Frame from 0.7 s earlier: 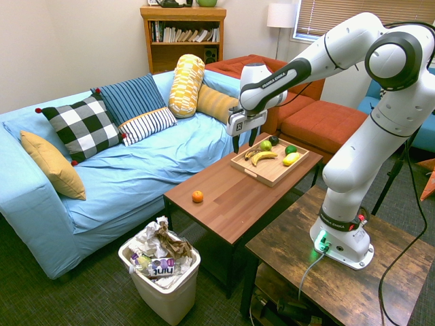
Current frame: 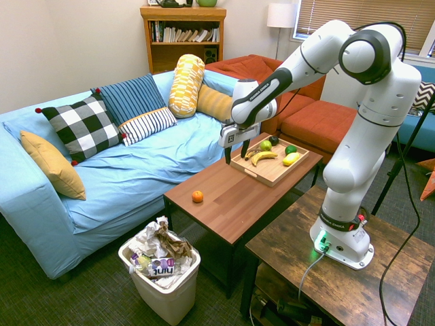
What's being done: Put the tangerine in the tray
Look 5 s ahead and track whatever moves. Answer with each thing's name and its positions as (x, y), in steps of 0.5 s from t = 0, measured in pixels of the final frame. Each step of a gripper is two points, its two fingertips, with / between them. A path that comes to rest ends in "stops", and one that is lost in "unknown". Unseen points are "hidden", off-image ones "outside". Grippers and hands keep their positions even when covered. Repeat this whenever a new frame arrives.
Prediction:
orange tangerine: (197, 196) (197, 196) (197, 196) (197, 196) (197, 196) (198, 196) (213, 173) (239, 150) (262, 151) (266, 159) (266, 162)
robot gripper: (228, 164)/(243, 158) (206, 179)/(221, 172) (198, 189)/(212, 181) (195, 196)/(209, 188) (193, 202)/(206, 196) (195, 203)/(204, 197) (210, 180)/(218, 176) (236, 155)/(243, 153) (258, 156)/(266, 154) (263, 163)/(271, 162) (264, 167)/(271, 165)

